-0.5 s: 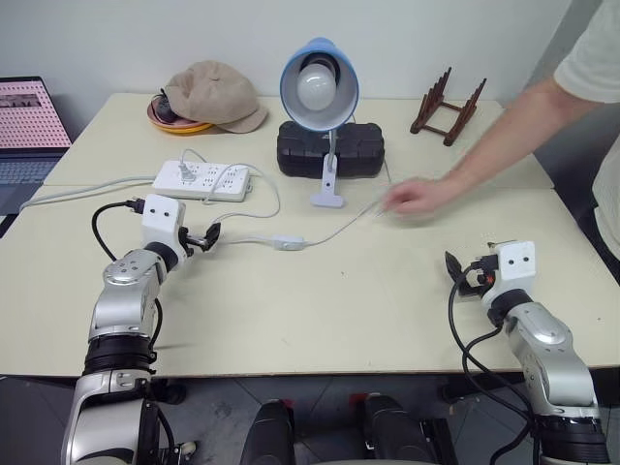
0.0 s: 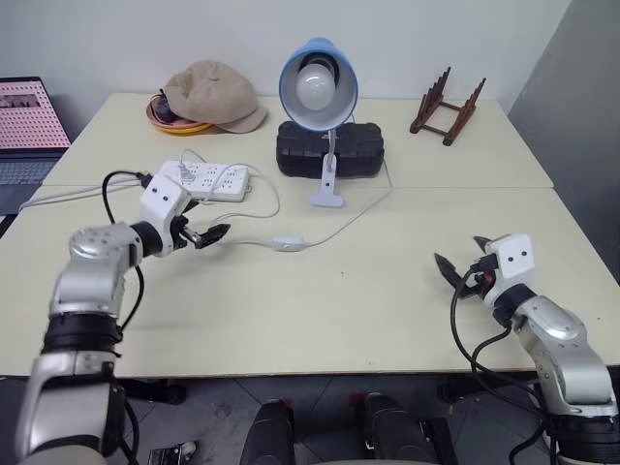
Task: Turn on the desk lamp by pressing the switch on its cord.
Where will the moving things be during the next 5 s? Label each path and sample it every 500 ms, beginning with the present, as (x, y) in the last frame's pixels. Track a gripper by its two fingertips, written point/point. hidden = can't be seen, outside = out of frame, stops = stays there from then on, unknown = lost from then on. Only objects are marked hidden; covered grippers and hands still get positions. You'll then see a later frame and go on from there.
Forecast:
white inline cord switch: (288, 243) (288, 244) (288, 245) (298, 243) (346, 229) (364, 244) (361, 244) (359, 246) (353, 249) (334, 256) (334, 263)
left gripper: (231, 225)/(200, 201) (250, 236)/(231, 214) (270, 247)/(262, 227) (292, 251)/(290, 238) (341, 243)/(338, 239) (360, 262)/(356, 258) (357, 263)/(355, 259) (355, 265)/(352, 260) (349, 266)/(346, 260) (328, 265)/(325, 250) (293, 254)/(287, 223)
right gripper: (434, 253)/(473, 236) (407, 269)/(441, 247) (380, 285)/(409, 258) (365, 289)/(390, 263) (361, 273)/(376, 263) (356, 246)/(358, 244) (355, 245)/(357, 242) (357, 253)/(362, 249) (363, 265)/(373, 256) (384, 294)/(412, 264) (395, 300)/(419, 266)

